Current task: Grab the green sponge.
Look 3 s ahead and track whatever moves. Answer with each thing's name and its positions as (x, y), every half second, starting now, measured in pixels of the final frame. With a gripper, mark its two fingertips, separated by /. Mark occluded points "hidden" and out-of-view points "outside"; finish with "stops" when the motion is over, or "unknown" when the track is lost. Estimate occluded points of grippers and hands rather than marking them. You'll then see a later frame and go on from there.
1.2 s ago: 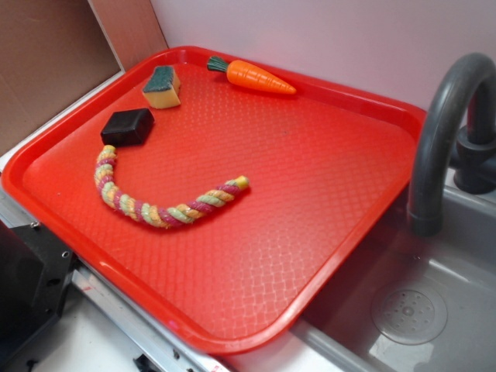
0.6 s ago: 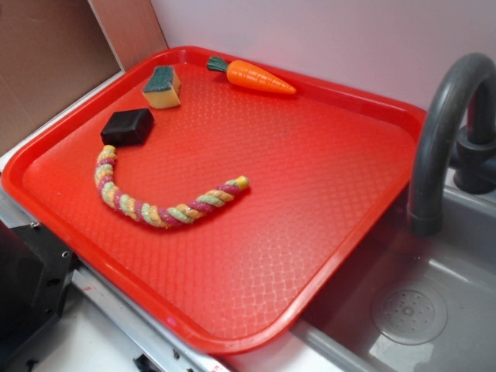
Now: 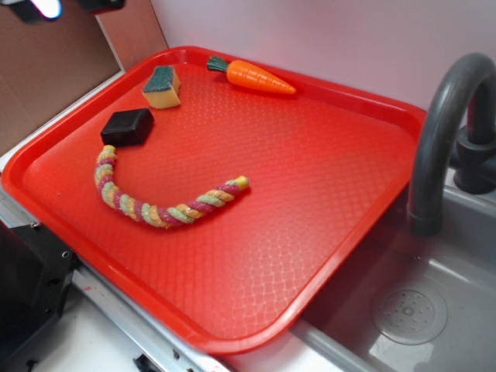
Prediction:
green and yellow sponge: (162, 87) (162, 87) (162, 87) (161, 87) (157, 88) (149, 60) (149, 2)
robot's right gripper: (68, 17)/(120, 6) (118, 39)/(167, 29) (139, 67)/(186, 60) (146, 90)/(191, 84) (153, 99)/(186, 94) (151, 74)/(181, 70) (157, 8)/(190, 2)

